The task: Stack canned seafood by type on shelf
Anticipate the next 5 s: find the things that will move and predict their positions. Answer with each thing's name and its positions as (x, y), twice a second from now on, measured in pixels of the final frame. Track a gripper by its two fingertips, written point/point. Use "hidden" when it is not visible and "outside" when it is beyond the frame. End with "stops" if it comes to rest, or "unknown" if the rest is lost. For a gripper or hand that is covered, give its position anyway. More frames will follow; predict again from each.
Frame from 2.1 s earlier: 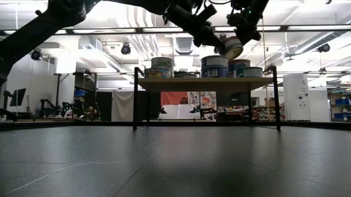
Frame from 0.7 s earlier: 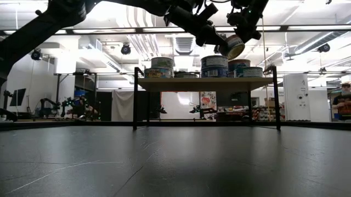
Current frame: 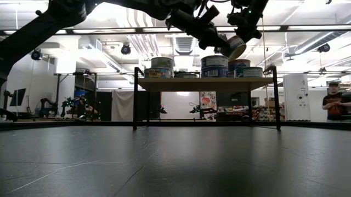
orange-labeled round can: (234, 48) (234, 48) (234, 48) (234, 48) (235, 50) (235, 51) (237, 53) stops
left gripper: (230, 47)/(227, 50) (230, 47)/(227, 50) (231, 47)/(227, 50) (232, 49)/(228, 52) (232, 51)/(228, 54) (230, 53)/(227, 55) (229, 53)/(225, 55) (223, 38)/(219, 41) (214, 15)/(210, 17) outside outside
right gripper: (238, 47)/(233, 38) (238, 47)/(233, 38) (238, 47)/(233, 38) (238, 47)/(233, 39) (239, 48)/(234, 40) (241, 49)/(236, 42) (244, 50)/(239, 45) (243, 42)/(239, 40) (240, 28)/(237, 26) outside outside

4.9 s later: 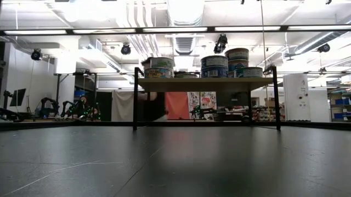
left gripper: outside outside (149, 11)/(145, 14) (143, 16)/(139, 19) (140, 24)/(136, 26) (135, 31)/(132, 32) stops
right gripper: outside outside outside outside (197, 44)/(195, 42) (195, 58)/(192, 56) (199, 68)/(196, 66) (200, 72)/(197, 70) (202, 74)/(198, 73) (203, 75)/(200, 74) (205, 76)/(202, 74)

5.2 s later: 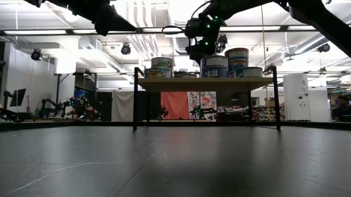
left gripper: (137, 28)/(133, 31) (137, 28)/(133, 31) (137, 28)/(133, 31) (137, 28)/(133, 31) (137, 28)/(133, 31) (137, 28)/(133, 31) (138, 28)/(134, 30) (141, 8)/(138, 11) (137, 4)/(133, 7) outside outside
right gripper: (207, 76)/(203, 74) (209, 75)/(205, 74) (211, 74)/(207, 73) (212, 73)/(208, 72) (211, 71)/(207, 70) (210, 68)/(206, 67) (208, 59)/(205, 57) (206, 9)/(202, 7) outside outside outside

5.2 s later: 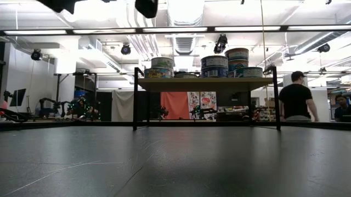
left gripper: outside outside outside outside (208, 2)/(205, 7) (214, 2)/(211, 7) (217, 2)/(214, 7) (207, 0)/(202, 1) outside (241, 0)/(233, 0) (266, 18)/(259, 20)
right gripper: outside outside outside (273, 84)/(268, 80) (262, 54)/(258, 50) (268, 37)/(265, 32) (286, 33)/(282, 28) (299, 56)/(294, 51) (312, 79)/(306, 74) outside outside

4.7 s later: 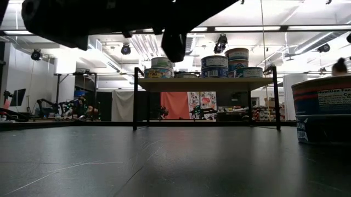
blue and orange pull-tab can: (328, 96) (328, 96) (328, 96) (328, 96) (328, 96) (327, 96) (327, 95) (327, 95) (326, 91) (325, 88) (325, 85)
left gripper: (247, 0)/(239, 0) (279, 30)/(273, 33) (310, 59)/(306, 66) (308, 69)/(304, 75) (305, 75)/(301, 81) (303, 75)/(299, 82) (303, 76)/(299, 83) (305, 75)/(301, 82) (308, 77)/(304, 84) (309, 78)/(305, 86) (310, 82)/(306, 89)
right gripper: outside outside outside outside outside outside outside outside (350, 86)/(346, 57) (350, 90)/(338, 52) (350, 91)/(339, 52)

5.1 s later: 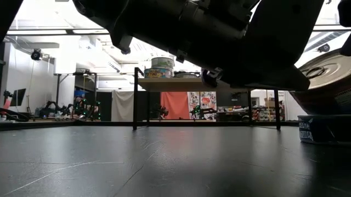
blue and orange pull-tab can: (325, 84) (322, 84) (315, 68) (303, 40) (299, 24) (280, 2) (275, 1) (270, 1) (265, 0) (261, 0) hidden
left gripper: (310, 83)/(306, 90) (312, 82)/(307, 89) (313, 80)/(304, 91) outside outside outside outside outside (261, 0)/(250, 0) (258, 0)/(247, 0) outside
right gripper: (350, 91)/(339, 52) (348, 96)/(325, 59) (335, 84)/(320, 55) (318, 53)/(304, 29) (317, 36)/(304, 14) (296, 12)/(286, 0) outside outside outside outside outside

